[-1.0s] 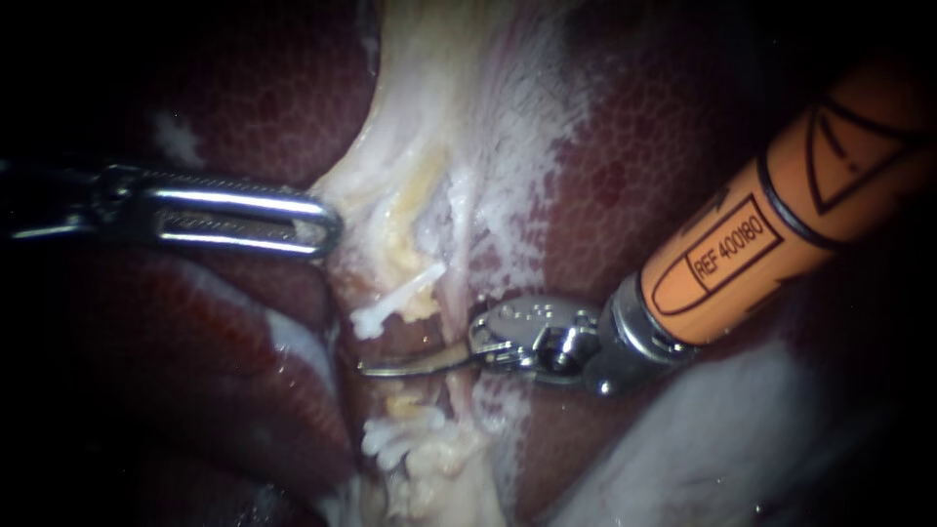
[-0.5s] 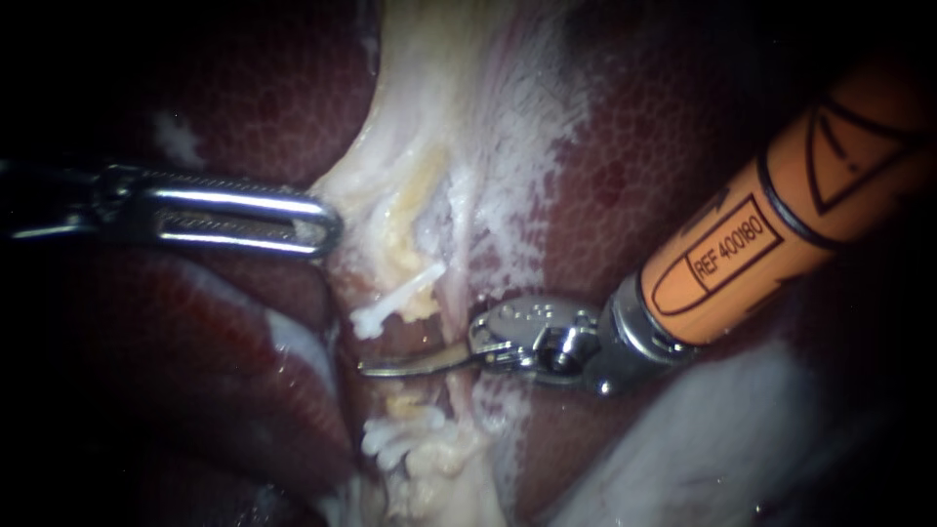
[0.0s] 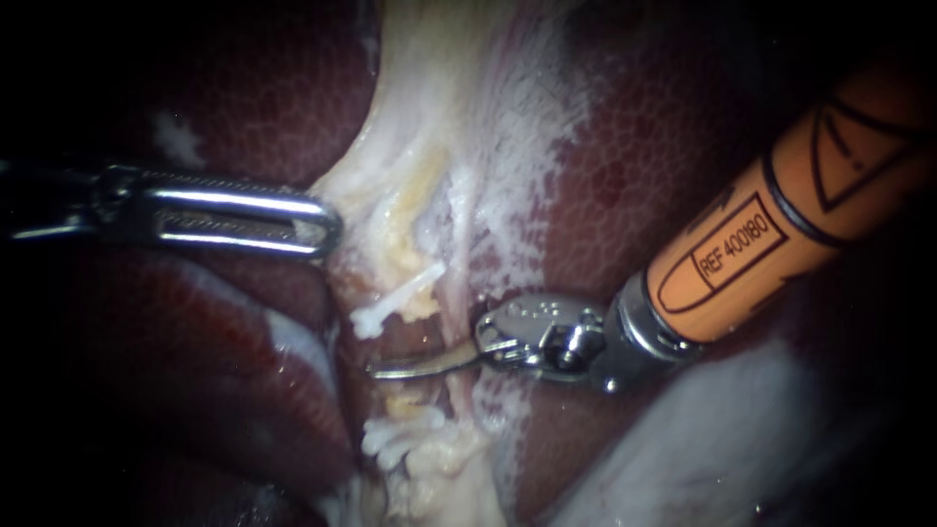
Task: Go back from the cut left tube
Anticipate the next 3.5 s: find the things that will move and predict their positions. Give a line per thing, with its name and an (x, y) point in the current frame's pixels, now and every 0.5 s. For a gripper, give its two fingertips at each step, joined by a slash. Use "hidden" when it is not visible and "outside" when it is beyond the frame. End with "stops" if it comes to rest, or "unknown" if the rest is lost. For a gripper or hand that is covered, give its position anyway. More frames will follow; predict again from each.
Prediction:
pale gallbladder with clipped duct: (419, 149) (419, 149) (419, 151) (420, 151) (423, 151) (435, 148) (445, 148) (455, 148)
left gripper (grasping forceps): (335, 218)/(337, 240) (335, 218)/(337, 240) (337, 221)/(338, 243) (338, 222)/(340, 244) (343, 218)/(344, 240) (369, 220)/(369, 242) (397, 232)/(395, 253) (425, 244)/(422, 263)
right gripper (curved scissors): (366, 369)/(375, 378) (363, 365)/(384, 400) (404, 366)/(422, 403) (490, 319)/(520, 394) (537, 272)/(558, 365) (553, 272)/(567, 367) stops

